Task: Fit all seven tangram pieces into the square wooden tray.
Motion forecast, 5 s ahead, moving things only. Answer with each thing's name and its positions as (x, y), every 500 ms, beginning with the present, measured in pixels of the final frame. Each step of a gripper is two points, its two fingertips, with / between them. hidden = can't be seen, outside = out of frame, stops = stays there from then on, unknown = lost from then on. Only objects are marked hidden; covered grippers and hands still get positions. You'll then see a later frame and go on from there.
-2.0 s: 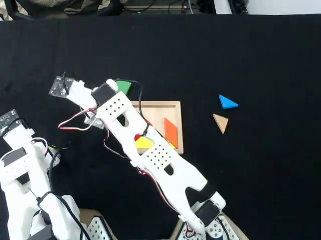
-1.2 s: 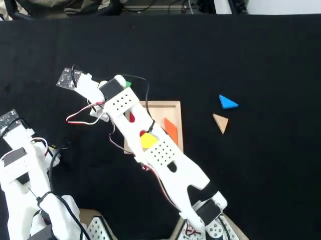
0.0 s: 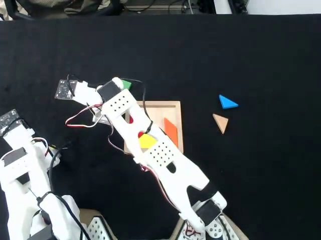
purple triangle: hidden hidden hidden hidden (168, 103) hidden (170, 110) (171, 110) (171, 110) (169, 112) (168, 113)
right gripper: (102, 112)/(108, 101) (101, 111)/(107, 100) (106, 107)/(113, 96) (137, 100)/(145, 89) (164, 108)/(174, 100) (166, 113)/(176, 104) (166, 115)/(176, 106) (166, 115)/(176, 106) (166, 115)/(176, 106) (164, 117)/(174, 108) (162, 118)/(172, 109)

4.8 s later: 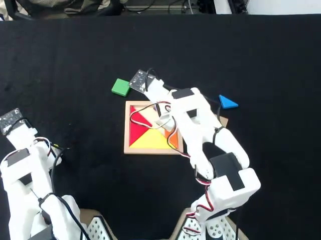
small tan triangle: (221, 122) (221, 122) (221, 122) hidden hidden hidden (221, 122) (221, 122) hidden hidden (226, 134)
right gripper: (162, 118)/(173, 109) (161, 119)/(172, 109) (159, 119)/(171, 109) (166, 115)/(179, 104) (190, 116)/(204, 109) (217, 123)/(232, 119) (216, 117)/(231, 113) (211, 115)/(226, 109) (210, 124)/(224, 115) (216, 136)/(228, 126) (226, 130)/(239, 121)

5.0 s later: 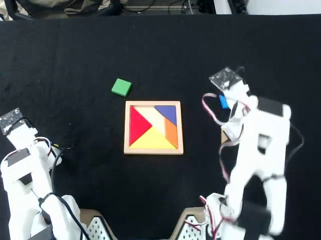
right gripper: (226, 130)/(239, 121) (223, 138)/(237, 130) (222, 139)/(235, 130) (220, 139)/(233, 129) (219, 140)/(231, 129) (221, 140)/(232, 130) (222, 139)/(230, 131) (219, 138)/(226, 131) (198, 136)/(204, 127) (177, 133)/(182, 124) (162, 129)/(165, 120)

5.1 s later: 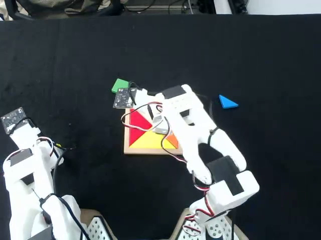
left gripper: (54, 154)/(61, 147) (54, 154)/(61, 147) (54, 154)/(61, 147) (54, 154)/(61, 147) (54, 154)/(61, 147) (54, 154)/(61, 147) (72, 133)/(88, 131) (95, 105)/(113, 106) (112, 86)/(130, 90) stops
right gripper: (160, 128)/(164, 119) (160, 130)/(163, 121) (160, 131)/(162, 122) (156, 125)/(160, 115) (153, 121)/(158, 110) (161, 107)/(169, 97) (180, 120)/(192, 115) (191, 121)/(204, 117) (199, 120)/(212, 117) stops

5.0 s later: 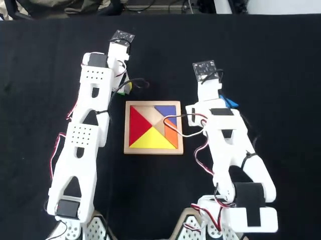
green square: (120, 86) (125, 85) (133, 90) (143, 104) (153, 118) (154, 119) (154, 119) (153, 118) stops
left gripper: (113, 86)/(128, 91) (118, 84)/(133, 89) (125, 88)/(140, 94) (136, 102)/(151, 110) (147, 115)/(160, 125) (147, 114)/(160, 124) (147, 113)/(160, 123) (147, 112)/(160, 122) (146, 110)/(159, 120) (144, 110)/(156, 119) (140, 112)/(150, 119)

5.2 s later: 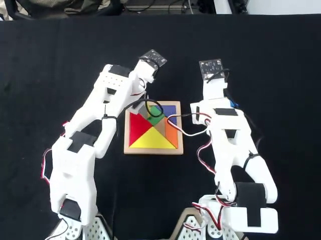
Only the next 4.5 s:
left gripper: (139, 113)/(147, 119) (140, 103)/(149, 108) (111, 121)/(125, 125) (87, 139)/(104, 141) (82, 149)/(99, 149) stops
right gripper: (203, 119)/(217, 116) (203, 119)/(217, 116) (212, 112)/(225, 108) (221, 106)/(233, 99) (230, 103)/(238, 92) (225, 104)/(233, 95) (225, 104)/(232, 97) stops

